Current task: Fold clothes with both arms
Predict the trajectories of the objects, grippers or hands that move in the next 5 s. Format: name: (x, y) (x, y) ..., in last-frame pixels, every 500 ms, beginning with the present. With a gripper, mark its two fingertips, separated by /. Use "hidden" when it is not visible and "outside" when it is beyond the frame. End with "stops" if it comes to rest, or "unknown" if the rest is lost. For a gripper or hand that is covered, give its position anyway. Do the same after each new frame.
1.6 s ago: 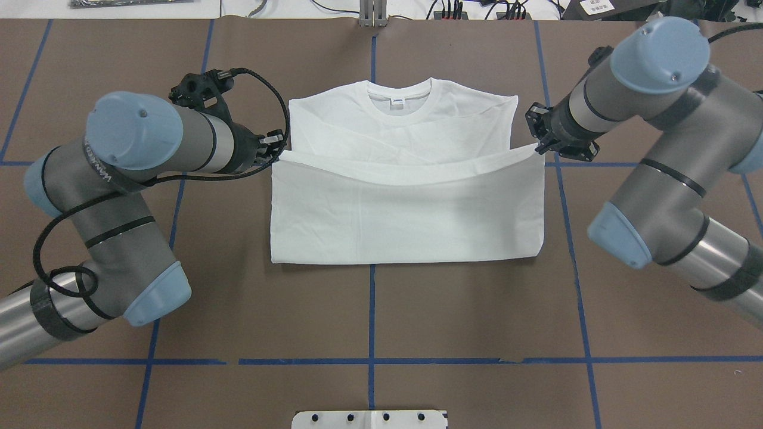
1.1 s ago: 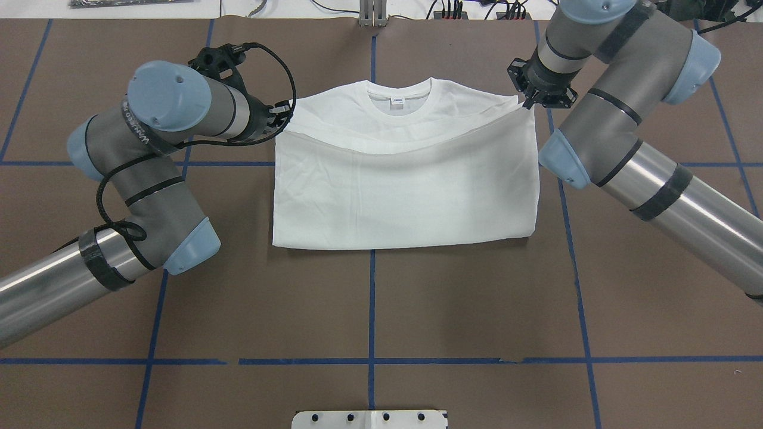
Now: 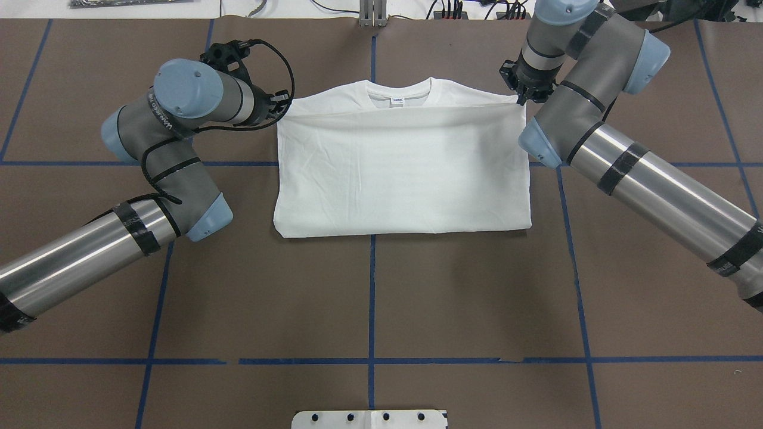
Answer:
white T-shirt: (403, 162) (403, 162) (403, 162) (403, 162) (403, 162) (403, 162) (403, 162) (406, 164) (431, 208) (458, 255) (480, 294)
robot's left gripper: (279, 113)/(279, 113) (275, 113)/(276, 112) (255, 105)/(273, 99) (253, 105)/(271, 99) (252, 106)/(270, 100) (252, 106)/(270, 100) (251, 106)/(270, 100) (253, 105)/(271, 99) (266, 113)/(285, 106) (283, 164)/(303, 154) (302, 221)/(330, 205)
robot's right gripper: (522, 102)/(522, 102) (518, 101)/(529, 107) (515, 90)/(551, 108) (523, 137)/(558, 162) (517, 191)/(548, 224) (508, 213)/(530, 238) (512, 221)/(521, 231) (522, 228)/(523, 228) (544, 293)/(545, 293) (546, 391)/(547, 391) outside

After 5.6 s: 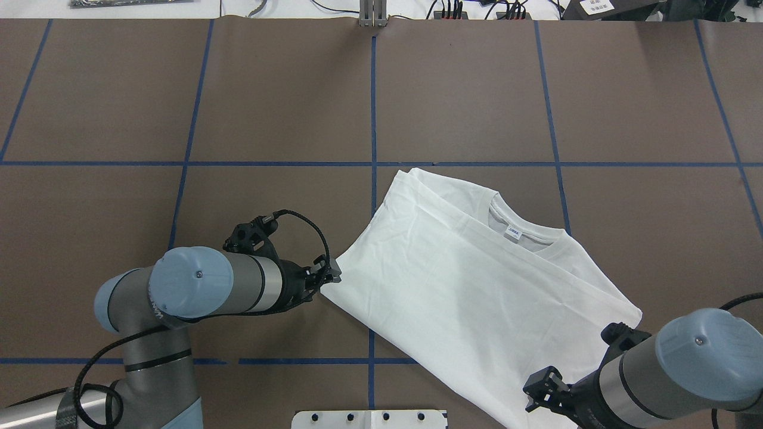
robot's left gripper: (311, 293)/(338, 276) (317, 308)/(343, 293) (326, 305)/(349, 292) (337, 300)/(352, 291) (333, 261)/(333, 261) (324, 241)/(325, 240) (317, 266)/(341, 254) (321, 288)/(345, 276) (318, 296)/(342, 285) (328, 298)/(337, 294) (332, 293)/(332, 293)
robot's right gripper: (533, 413)/outside (533, 392)/outside (531, 350)/(575, 392) (528, 339)/(570, 380) (526, 337)/(568, 379) (520, 328)/(561, 369) (509, 257)/(545, 296) (506, 198)/(542, 232) (505, 190)/(541, 224) stops

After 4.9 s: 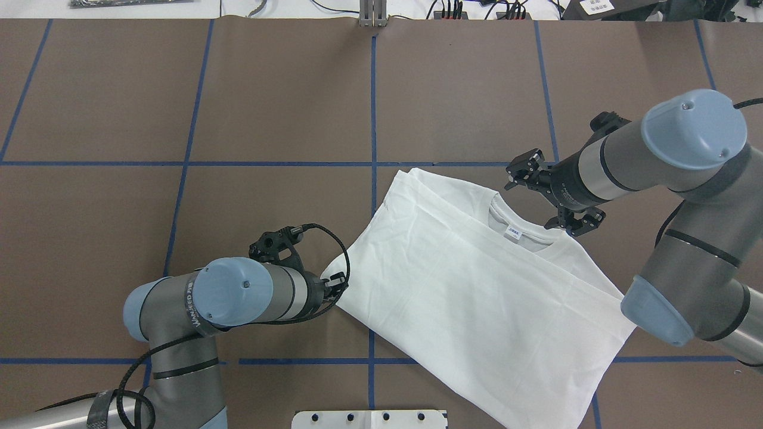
white T-shirt: (480, 294) (460, 281) (410, 242) (382, 217) (367, 204) stops
robot's left gripper: (333, 295)/(333, 295) (313, 249)/(313, 249) (286, 156)/(286, 156) (286, 103)/(286, 103) (286, 96)/(305, 92) (271, 109)/(299, 102) (268, 114)/(296, 107) (266, 117)/(294, 110) (265, 118)/(292, 111) (267, 117)/(293, 110) (268, 124)/(293, 114)
robot's right gripper: (509, 188)/(546, 223) (511, 187)/(548, 222) (516, 180)/(553, 216) (515, 179)/(551, 215) (484, 205)/(520, 238) (446, 257)/(483, 289) (433, 286)/(469, 316) (425, 296)/(461, 325) (426, 300)/(452, 320) (438, 308)/(440, 309) (445, 307)/(446, 309)

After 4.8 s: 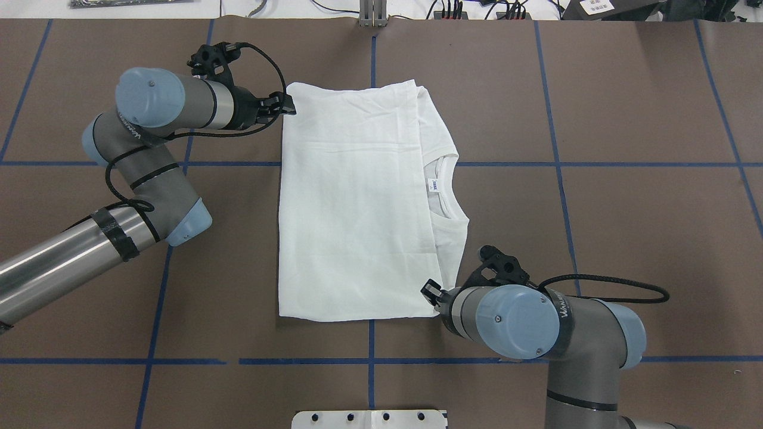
white T-shirt: (367, 204) (373, 214) (377, 224) (378, 225) (379, 226) (379, 226) (379, 226) (380, 227) (385, 241) (392, 260) (394, 251)
robot's left gripper: (269, 118)/(294, 110) (266, 155)/(289, 142) (263, 264)/(286, 248) (277, 312)/(300, 296) (284, 326)/(306, 313) (286, 334)/(305, 323) (291, 340)/(307, 331) (300, 337)/(301, 336) (307, 339)/(308, 339) (313, 364)/(314, 363) (327, 304)/(328, 303)
robot's right gripper: (440, 306)/(442, 308) (446, 317)/(448, 318) (449, 332)/(451, 334) (450, 333)/(453, 334) (450, 333)/(453, 334) (452, 333)/(455, 335) (452, 333)/(454, 335) (453, 333)/(455, 334) (462, 347)/(464, 349) (484, 373)/(486, 375) (471, 293)/(473, 295)

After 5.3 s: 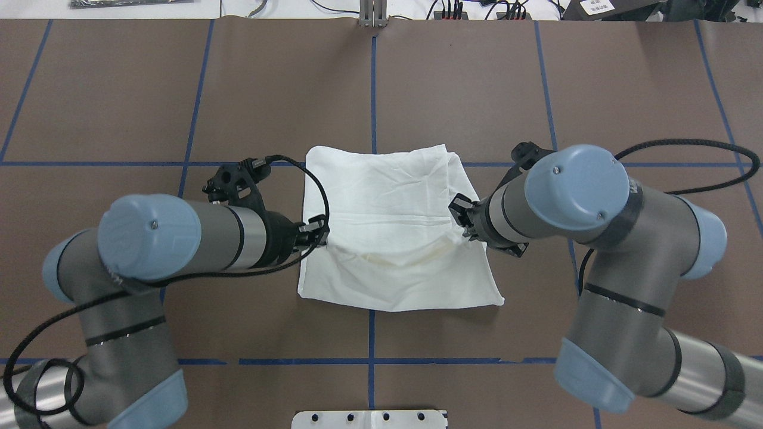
white T-shirt: (393, 231) (392, 219) (392, 213) stops
robot's left gripper: (322, 241)/(323, 241) (313, 185)/(315, 184) (314, 166)/(315, 165) (273, 144)/(297, 139) (201, 130)/(240, 130) (87, 126)/(125, 138) outside/(35, 135) outside outside outside outside
robot's right gripper: (468, 235)/(470, 236) (463, 187)/(465, 188) (454, 161)/(456, 163) (481, 125)/(505, 135) (568, 103)/(611, 113) (662, 115)/(705, 115) (739, 133)/outside (750, 142)/outside (754, 143)/outside outside outside

